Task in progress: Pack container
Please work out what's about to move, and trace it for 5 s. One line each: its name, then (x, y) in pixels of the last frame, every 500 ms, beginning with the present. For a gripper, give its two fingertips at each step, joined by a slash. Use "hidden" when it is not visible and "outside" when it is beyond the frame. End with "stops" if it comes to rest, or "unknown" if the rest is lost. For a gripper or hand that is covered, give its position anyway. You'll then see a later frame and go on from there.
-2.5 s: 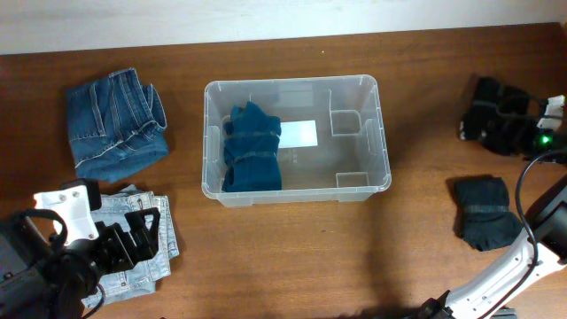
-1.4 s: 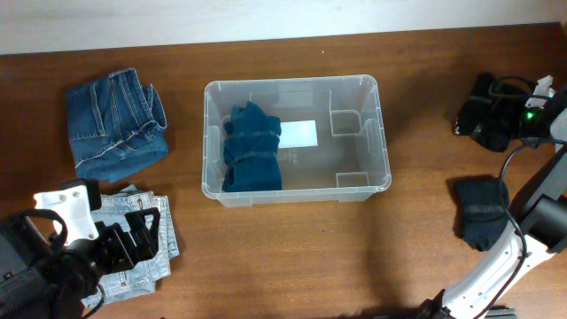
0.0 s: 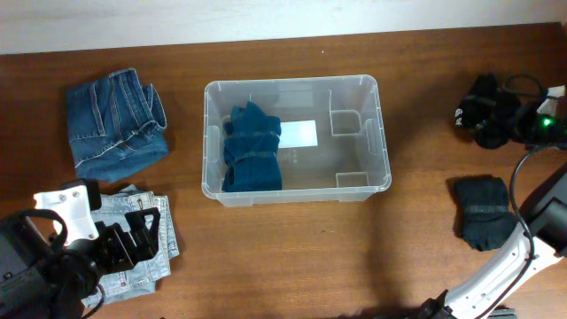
black banded clothing roll: (490, 112) (419, 104) (348, 96) (315, 122) (310, 133) (307, 137) (314, 151) (314, 152) (314, 152) (313, 152) (307, 152)
robot's right gripper: (490, 110)/(490, 112) (485, 81)/(486, 82) (354, 106)/(356, 105) (318, 126)/(320, 126) (311, 133)/(313, 133) (298, 133)/(318, 135) (297, 126)/(328, 129) (349, 130)/(349, 130) (347, 148)/(347, 148) (336, 150)/(336, 150) (321, 152)/(321, 152)

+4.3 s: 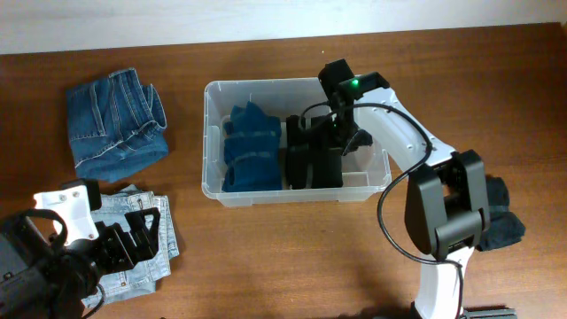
black banded clothing roll: (314, 152) (313, 152) (299, 152) stops
robot's right gripper: (340, 149)/(340, 149) (333, 154)/(333, 154) (316, 152)/(316, 152) (324, 139)/(330, 138) (342, 120)/(392, 114) (460, 163)/(516, 184) (496, 181)/(529, 222) (507, 216)/(518, 261) (497, 212)/(504, 254) (492, 212)/(497, 253) (496, 198)/(503, 236)

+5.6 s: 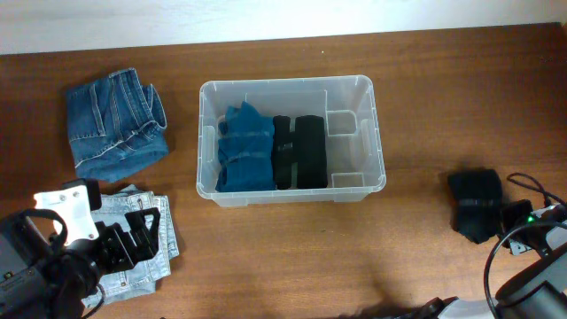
dark taped clothing bundle: (478, 206) (462, 187) (468, 121) (367, 121) (355, 123) (353, 111) (348, 105) (344, 121) (334, 139) (344, 148) (347, 148)
robot's right gripper: (489, 209)/(493, 221) (482, 197)/(482, 197) (487, 120)/(488, 121) (361, 118)/(362, 118) (361, 121)/(361, 121) (358, 108)/(358, 108) (353, 96)/(353, 96) (345, 114)/(356, 114) (322, 136)/(337, 134) (312, 113)/(334, 111) (347, 114)/(351, 114)

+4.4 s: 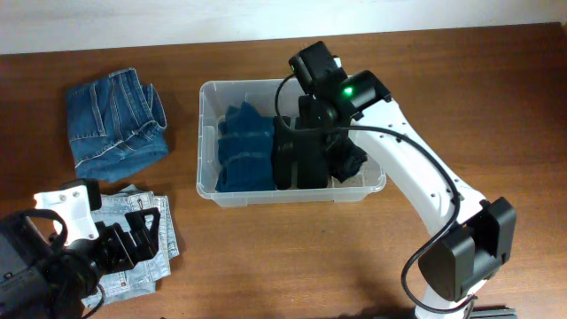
robot's right gripper: (313, 118)/(336, 115) (346, 112)/(354, 112) (344, 130)/(346, 129) (342, 142)/(344, 141) (342, 123)/(358, 122) (397, 101)/(451, 108) (507, 99)/(554, 133) outside outside stops

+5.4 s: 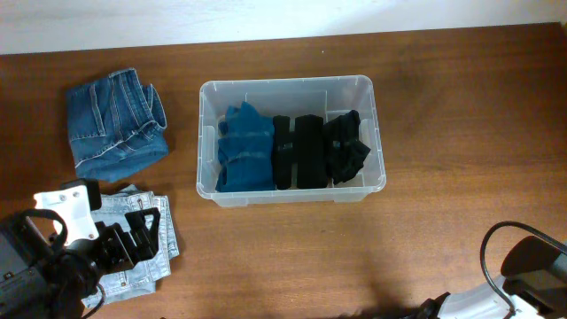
folded dark blue jeans: (116, 126) (116, 126) (116, 126) (116, 126) (116, 126) (116, 126) (116, 126) (121, 123) (130, 112) (136, 81) (152, 37)
robot's left gripper: (108, 225)/(157, 212) (97, 206)/(148, 196) (81, 127)/(119, 114) (53, 121)/(85, 103) outside/(9, 110) (35, 147)/(52, 131) (73, 133)/(93, 119) (97, 122)/(103, 118) (114, 111)/(116, 108) (109, 63)/(111, 61) (126, 0)/outside

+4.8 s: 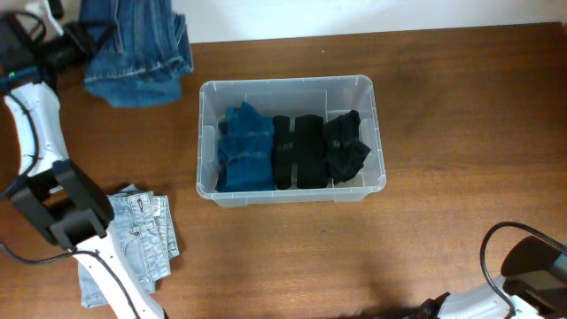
folded dark blue jeans: (136, 47) (175, 21) (200, 16) (224, 11) (243, 6) (238, 3) (222, 2) (213, 32) (238, 73) (253, 99) (263, 116)
robot's left gripper: (113, 23)/(115, 21) outside outside outside outside outside outside outside (216, 37)/(223, 35) (239, 72)/(245, 70) (247, 91)/(253, 88)

